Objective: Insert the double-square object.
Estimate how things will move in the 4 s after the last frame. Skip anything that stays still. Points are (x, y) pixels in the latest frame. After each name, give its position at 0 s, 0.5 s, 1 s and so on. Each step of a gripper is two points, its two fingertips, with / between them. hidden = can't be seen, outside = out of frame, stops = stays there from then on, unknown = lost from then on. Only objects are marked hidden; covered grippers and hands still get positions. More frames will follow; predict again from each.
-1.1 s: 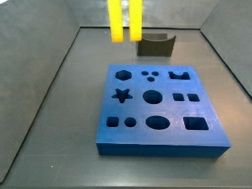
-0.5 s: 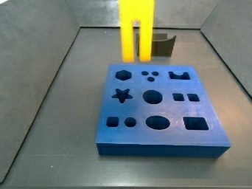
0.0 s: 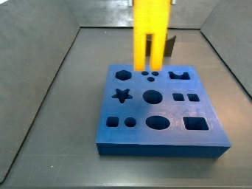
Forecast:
yellow double-square peg: (151, 28) (163, 42) (181, 40) (191, 38) (198, 36) (204, 50) (206, 62) (199, 71) (192, 81)
robot gripper: (132, 6)/(173, 4) (144, 27)/(185, 26) (163, 23)/(206, 22) (174, 20)/(218, 19) (183, 18)/(227, 17) (189, 35)/(231, 34) (192, 51)/(232, 50) (185, 62)/(222, 61) (178, 73)/(213, 72)

